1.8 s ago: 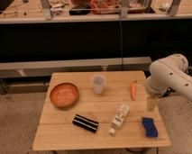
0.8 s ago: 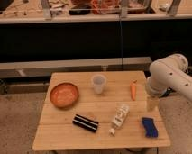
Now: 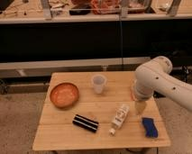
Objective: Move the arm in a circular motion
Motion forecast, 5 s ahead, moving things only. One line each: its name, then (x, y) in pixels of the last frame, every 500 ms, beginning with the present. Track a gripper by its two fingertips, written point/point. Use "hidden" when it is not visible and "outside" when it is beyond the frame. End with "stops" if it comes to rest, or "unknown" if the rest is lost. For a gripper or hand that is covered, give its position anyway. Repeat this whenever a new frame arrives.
robot's right gripper: (137, 114)/(131, 92) (129, 115)/(123, 92) (116, 114)/(109, 92) (107, 110)/(99, 89) (104, 105)/(95, 85) (103, 102)/(94, 84) (102, 99)/(93, 82) (103, 96)/(94, 80) (106, 94)/(96, 78) (110, 94)/(101, 78) (118, 96)/(110, 80)

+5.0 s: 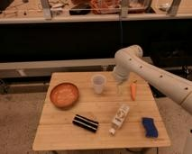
robot's right gripper: (118, 96)/(110, 80) (126, 98)/(118, 81) (130, 103)/(122, 85) (133, 109)/(125, 90) (128, 114)/(119, 94) (120, 115)/(111, 95) (114, 113)/(103, 94) (110, 109)/(99, 92) (105, 104)/(94, 88) (102, 100)/(90, 86) (102, 98)/(90, 84)

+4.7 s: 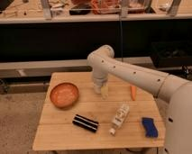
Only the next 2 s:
robot's right gripper: (103, 99)/(92, 85) (101, 98)/(90, 83) (105, 97)/(94, 82) (108, 97)/(97, 82) (114, 98)/(103, 83)

